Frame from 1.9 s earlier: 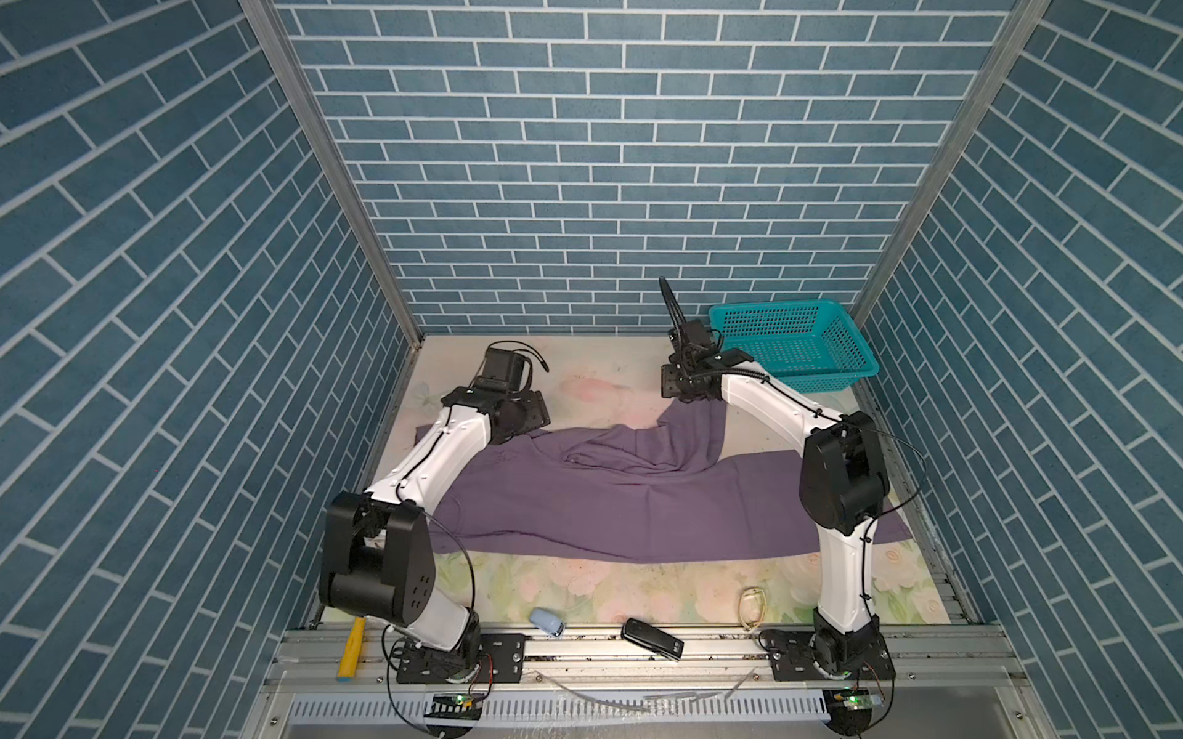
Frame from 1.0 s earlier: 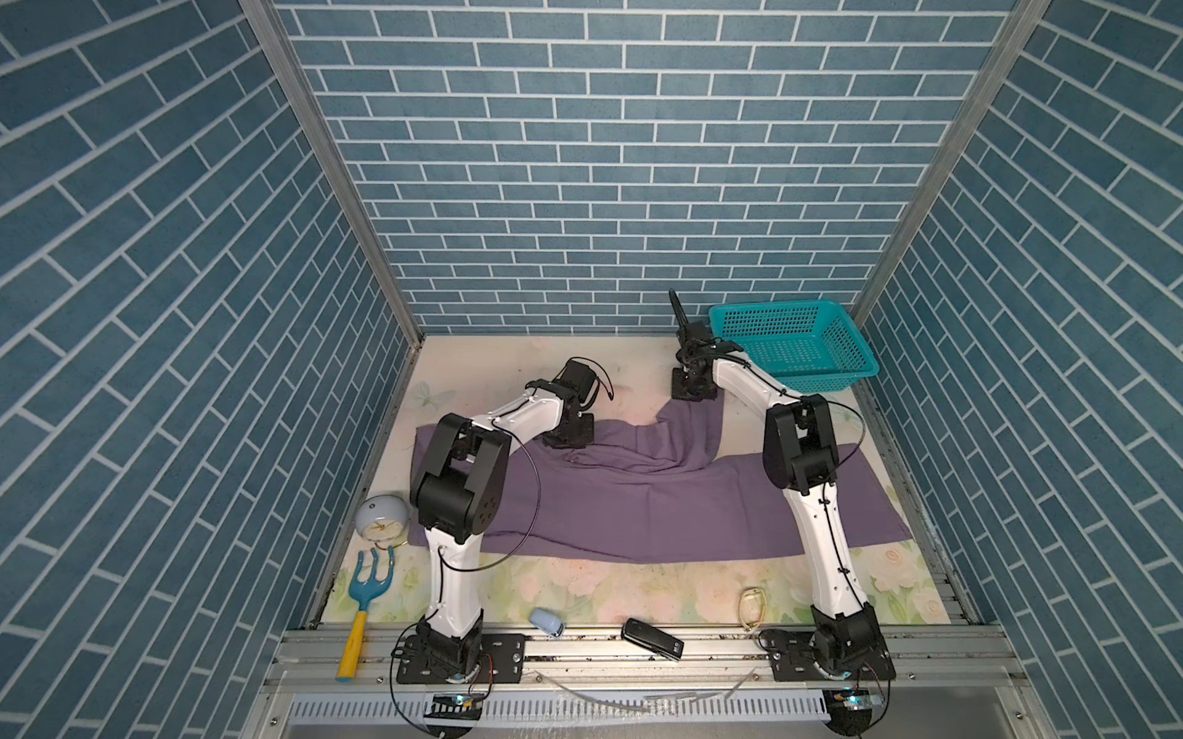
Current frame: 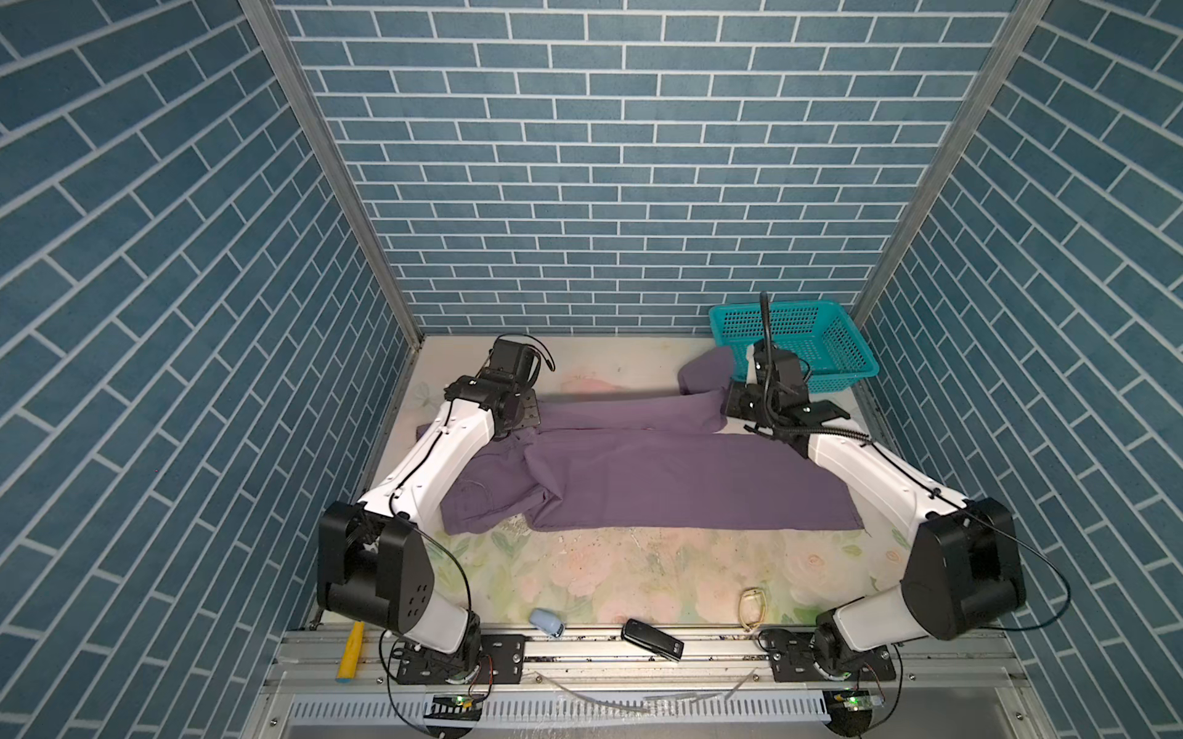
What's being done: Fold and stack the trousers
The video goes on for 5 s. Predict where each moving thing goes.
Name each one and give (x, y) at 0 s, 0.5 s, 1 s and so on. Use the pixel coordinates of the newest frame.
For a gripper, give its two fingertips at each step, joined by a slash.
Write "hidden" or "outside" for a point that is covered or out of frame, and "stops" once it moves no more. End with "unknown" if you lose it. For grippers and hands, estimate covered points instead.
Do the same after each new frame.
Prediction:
purple trousers: (638, 467) (638, 473) (639, 474) (642, 476) (644, 479) (646, 478) (661, 473) (674, 469) (667, 477) stops
robot's left gripper: (514, 415)/(515, 415) (523, 507)/(524, 507) (516, 514)/(538, 507) (518, 517)/(548, 508) (537, 495)/(571, 492) (589, 499)/(621, 507) (630, 500)/(660, 514) (640, 500)/(668, 517) (675, 550)/(703, 571) (722, 561)/(752, 587) (503, 504)/(551, 500)
robot's right gripper: (729, 394)/(729, 394) (784, 494)/(784, 494) (733, 435)/(753, 444) (717, 437)/(717, 437) (798, 409)/(798, 409) (833, 430)/(833, 430) (864, 323)/(864, 323) (851, 331)/(851, 331) (849, 332)/(849, 332) (850, 343)/(850, 343) (852, 347)/(852, 347)

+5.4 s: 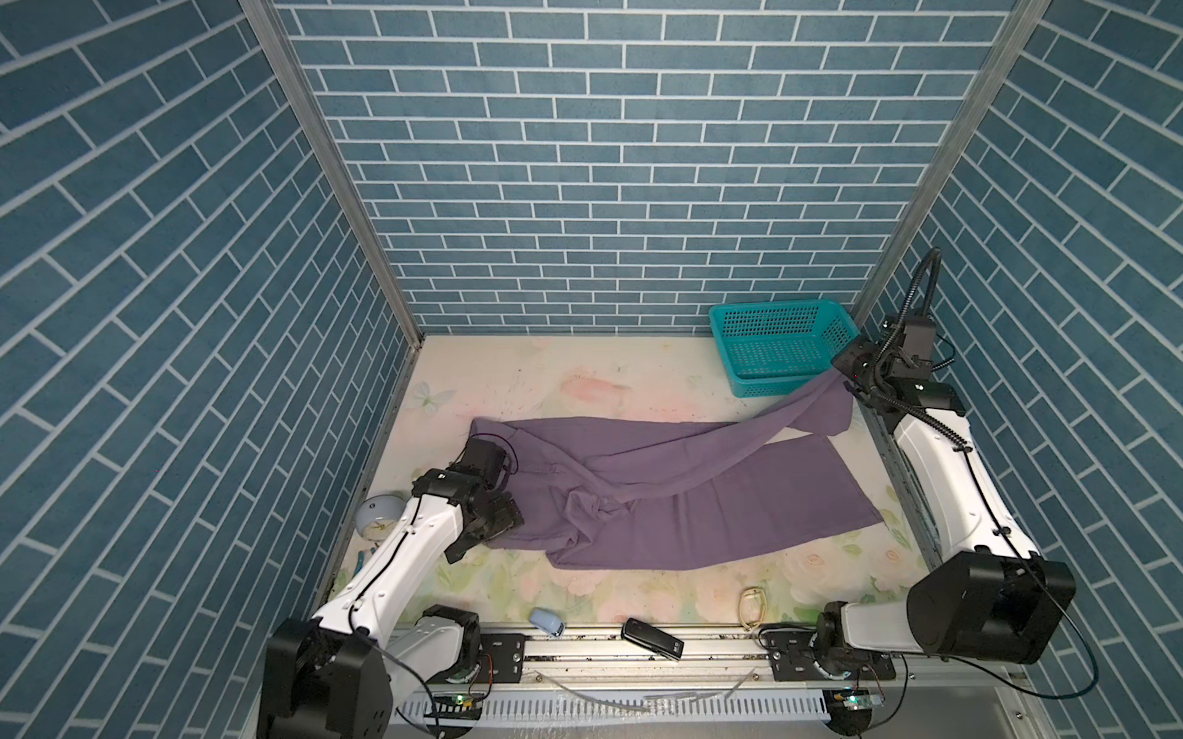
purple trousers: (664, 488) (664, 488) (664, 488) (664, 487) (655, 490) (646, 493) (644, 493) (642, 493) (634, 492) (622, 493) (623, 491)
robot's left gripper: (467, 547)/(510, 524) (479, 521)/(479, 521) (437, 532)/(462, 513) (478, 536)/(481, 534) (431, 507)/(436, 501) (425, 519)/(453, 488) (463, 469)/(495, 445) (471, 454)/(494, 438) (456, 445)/(457, 444) (425, 453)/(426, 452) (506, 390)/(530, 377)
robot's right gripper: (854, 353)/(854, 353) (863, 358)/(863, 358) (871, 368)/(871, 368) (871, 369)/(871, 369) (872, 371)/(872, 371) (870, 377)/(870, 377) (866, 388)/(866, 388) (865, 392)/(865, 392) (845, 390)/(845, 390) (811, 417)/(811, 417) (823, 384)/(823, 384)

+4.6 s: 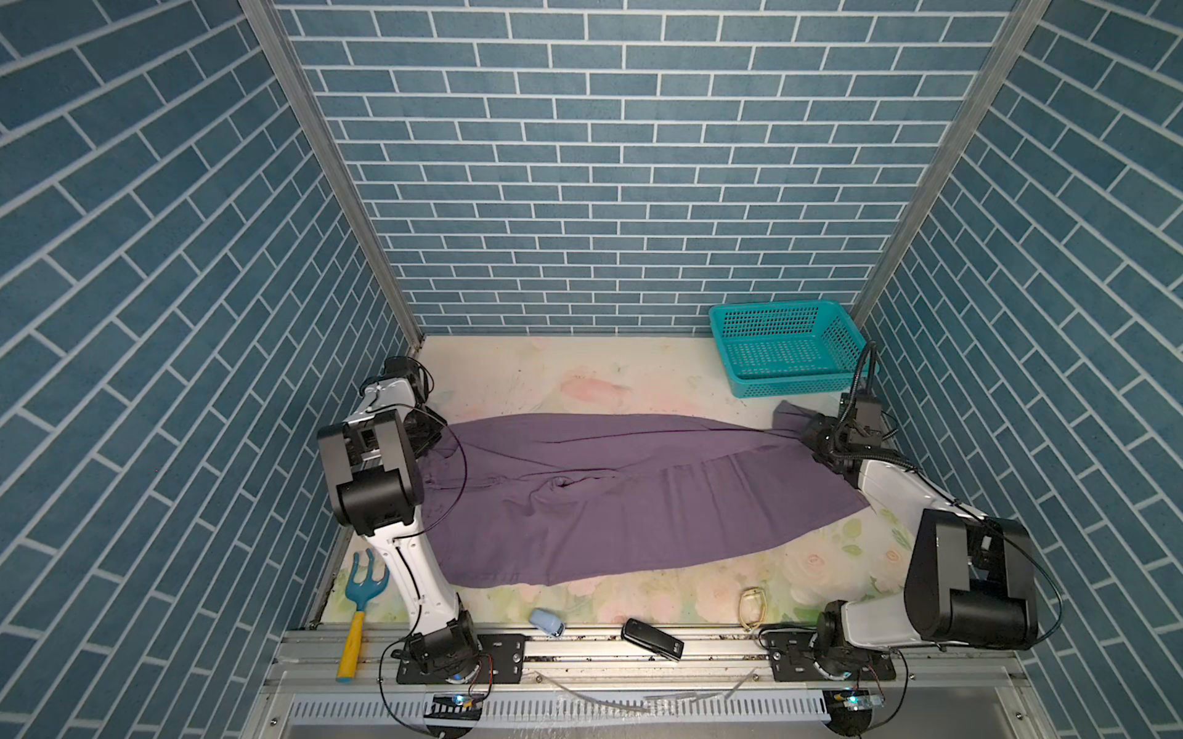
purple trousers: (621, 493) (624, 491) (622, 488) (621, 488) (622, 488) (631, 495) (638, 504) stops
robot's left gripper: (424, 453)/(428, 449) (538, 387)/(563, 379) (701, 471)/(727, 481) (758, 503)/(783, 520) (778, 530)/(804, 550) (799, 580)/(819, 601) (764, 473)/(791, 486) (560, 426)/(590, 416) (531, 441)/(557, 430) (509, 441)/(534, 428) (494, 442)/(518, 427)
robot's right gripper: (813, 430)/(813, 430) (824, 376)/(824, 376) (816, 352)/(816, 352) (817, 362)/(817, 362) (821, 362)/(821, 362) (825, 361)/(825, 361) (828, 373)/(828, 373) (841, 467)/(841, 467) (845, 408)/(845, 408) (838, 458)/(838, 458) (869, 480)/(877, 492)

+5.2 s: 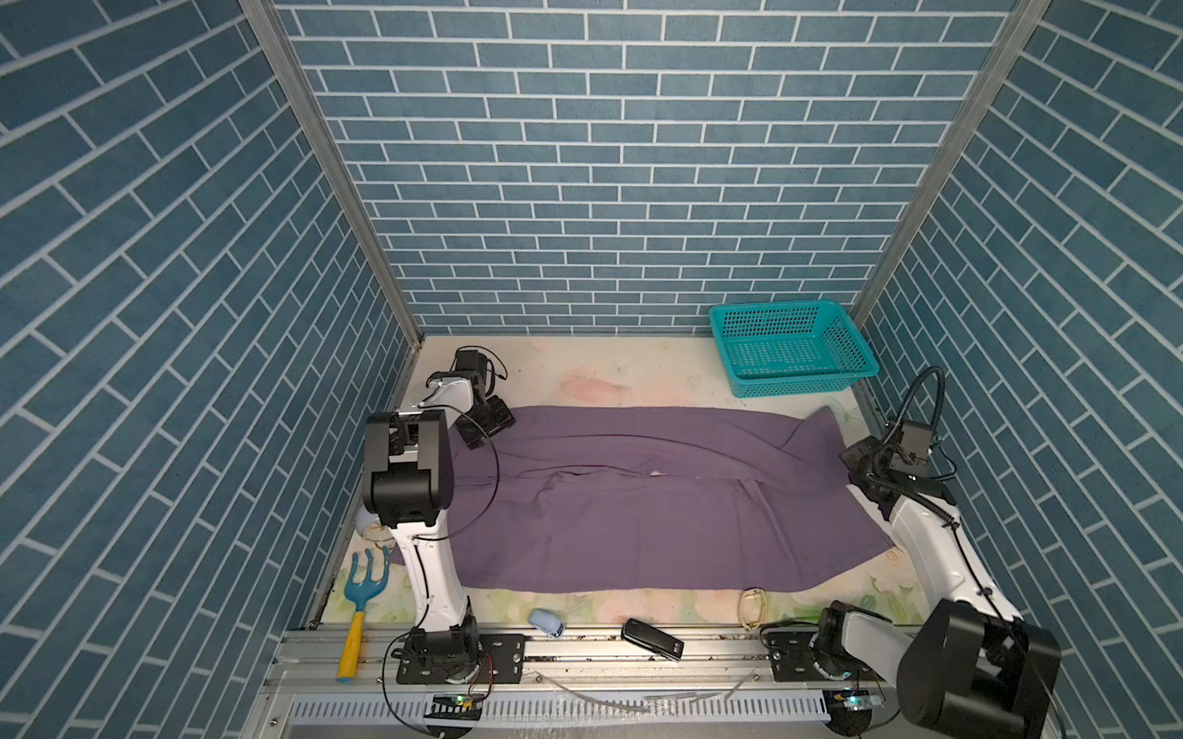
robot's left gripper: (483, 442)/(506, 427) (479, 442)/(501, 425) (480, 441)/(501, 424) (482, 441)/(504, 424) (488, 440)/(511, 424) (500, 434)/(522, 418) (531, 408)/(554, 396) (533, 409)/(556, 397) (502, 432)/(528, 418) (469, 489)/(500, 468) (469, 513)/(498, 491)
robot's right gripper: (859, 459)/(859, 459) (824, 447)/(826, 449) (846, 465)/(846, 465) (845, 434)/(850, 440) (819, 436)/(819, 436) (812, 432)/(812, 432) (811, 405)/(811, 405) (809, 404)/(809, 404) (818, 404)/(818, 404) (835, 474)/(853, 502) (857, 522)/(877, 565)

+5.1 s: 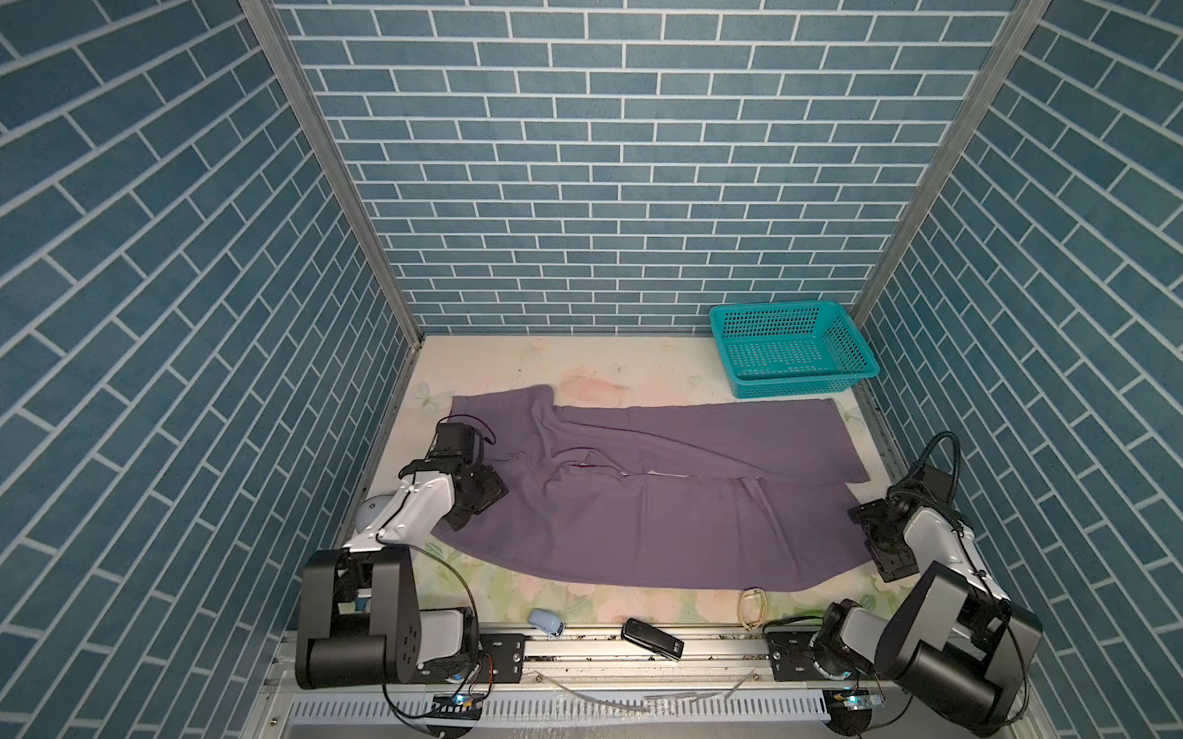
robot's left gripper: (470, 514)/(499, 492) (469, 516)/(493, 493) (465, 514)/(471, 506) (450, 522)/(450, 522) (436, 515)/(455, 486) (431, 475)/(453, 451) (434, 468)/(455, 446) (427, 475)/(447, 453) (414, 495)/(429, 474) (429, 454)/(450, 429) (458, 503)/(482, 479)
robot's right gripper: (860, 525)/(880, 568) (876, 552)/(876, 552) (917, 562)/(917, 563) (912, 538)/(921, 564) (849, 483)/(863, 497) (838, 472)/(852, 485) (820, 446)/(820, 446) (834, 444)/(834, 444) (840, 442)/(840, 442) (857, 445)/(858, 446) (875, 546)/(891, 598)

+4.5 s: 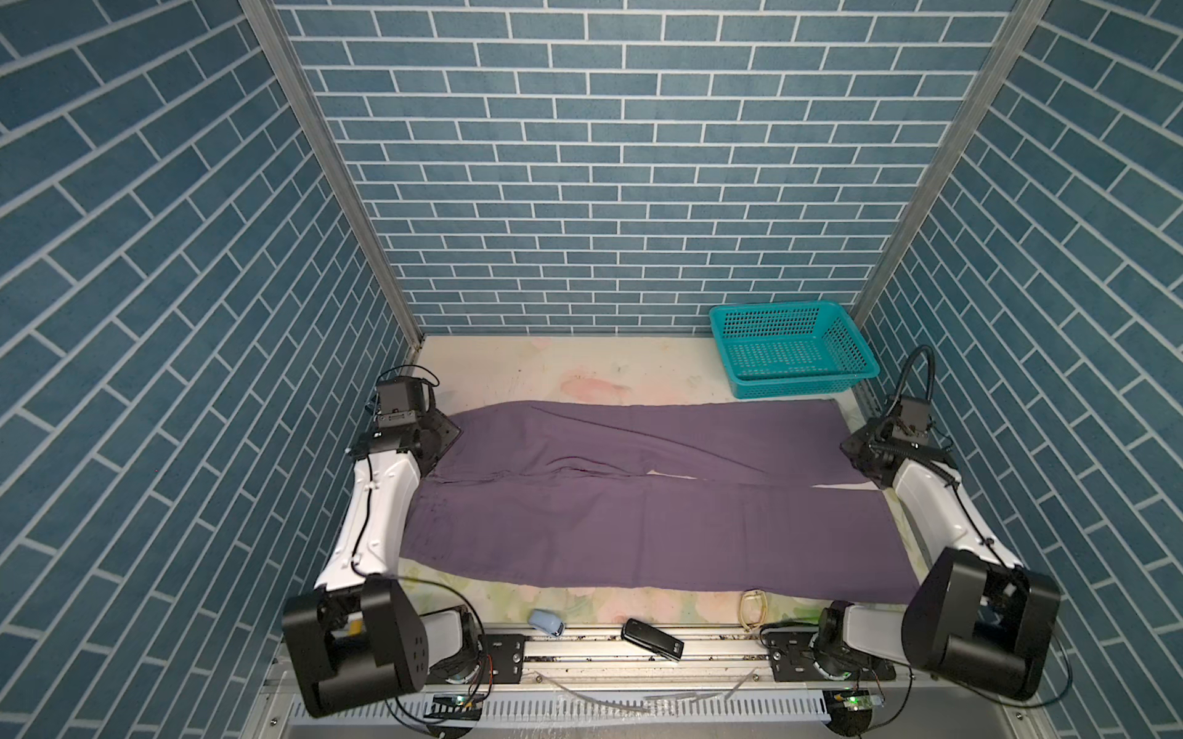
purple trousers: (654, 499) (654, 499) (654, 499) (651, 497) (650, 494) (649, 489) (650, 480) (660, 462) (648, 459) stops
robot's left gripper: (429, 454)/(451, 429) (458, 504)/(483, 480) (463, 522)/(488, 498) (460, 540)/(484, 514) (448, 564)/(483, 524) (451, 580)/(477, 548) (454, 528)/(455, 526) (415, 465)/(417, 463) (417, 442)/(418, 441) (415, 439)/(416, 438) (428, 453)/(430, 452)
robot's right gripper: (859, 454)/(860, 456) (876, 548)/(891, 602) (887, 594)/(889, 620) (894, 558)/(894, 572) (886, 554)/(886, 555) (879, 555)/(879, 556) (906, 530)/(906, 530) (913, 461)/(913, 461) (882, 432)/(882, 433) (895, 423)/(896, 424) (898, 435)/(898, 436)

